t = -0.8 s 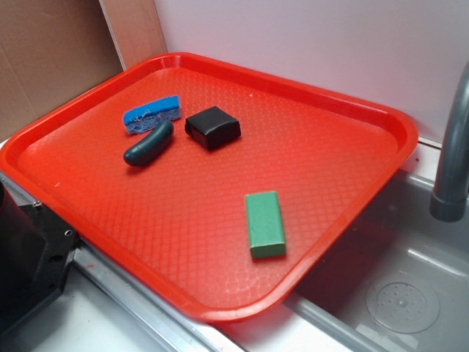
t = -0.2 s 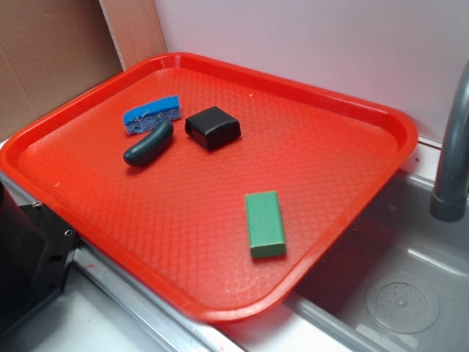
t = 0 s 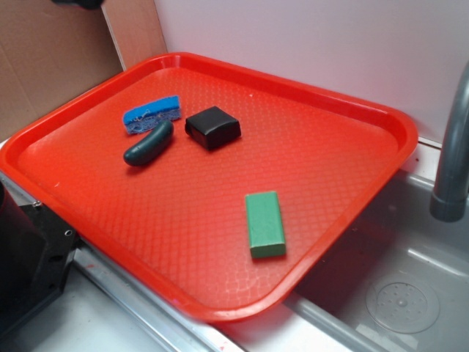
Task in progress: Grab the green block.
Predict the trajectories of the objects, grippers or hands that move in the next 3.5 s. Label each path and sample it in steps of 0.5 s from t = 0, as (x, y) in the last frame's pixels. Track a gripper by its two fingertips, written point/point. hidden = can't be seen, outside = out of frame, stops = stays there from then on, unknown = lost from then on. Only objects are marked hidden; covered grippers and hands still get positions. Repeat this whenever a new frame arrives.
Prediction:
green block: (265, 224) (265, 224) (265, 224) (265, 224) (264, 226) (253, 216) (210, 136) (142, 43)
robot's right gripper: outside/(84, 1) (108, 71)/(181, 48) (188, 142)/(262, 122) (231, 197)/(300, 183) (235, 224)/(293, 212) (240, 218)/(287, 208) (198, 130)/(246, 130) (145, 31)/(187, 29)

